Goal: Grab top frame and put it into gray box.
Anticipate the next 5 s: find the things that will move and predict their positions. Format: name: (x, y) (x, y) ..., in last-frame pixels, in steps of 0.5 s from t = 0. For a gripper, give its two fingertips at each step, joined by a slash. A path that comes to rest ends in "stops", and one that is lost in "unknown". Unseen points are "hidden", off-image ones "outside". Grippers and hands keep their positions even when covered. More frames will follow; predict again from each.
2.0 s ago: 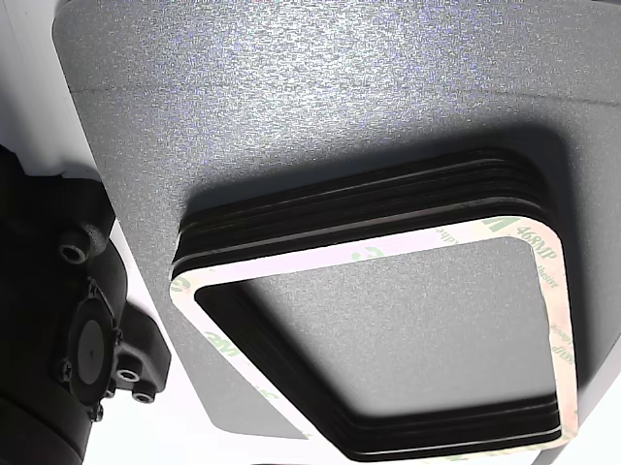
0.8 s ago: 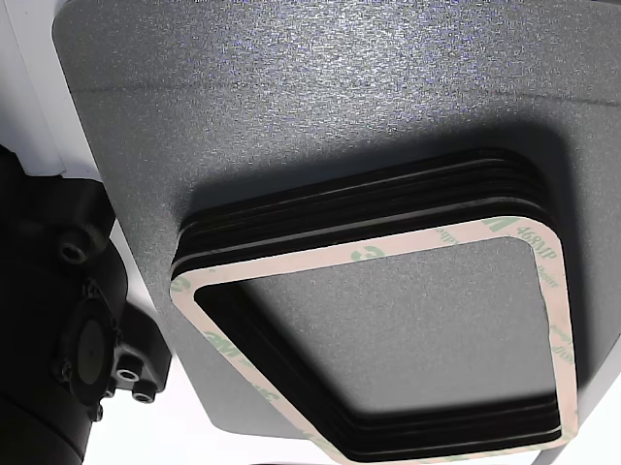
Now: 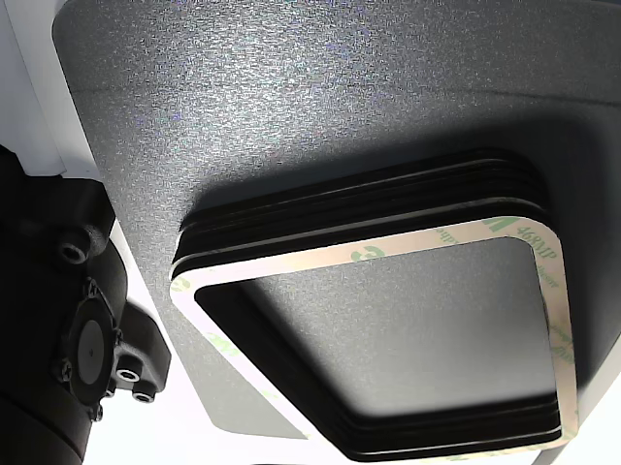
black frame with adhesive backing: (396, 343) (396, 343) (396, 343) (396, 343) (396, 343) (396, 343) (396, 343) (396, 343) (396, 343) (399, 361) (413, 453)
black robot gripper: outside outside outside outside (504, 365)/(615, 359) (504, 335)/(593, 333) (514, 320)/(591, 321) (522, 312)/(591, 315) (524, 308)/(585, 312) (533, 329)/(585, 332) (572, 452)/(606, 445)

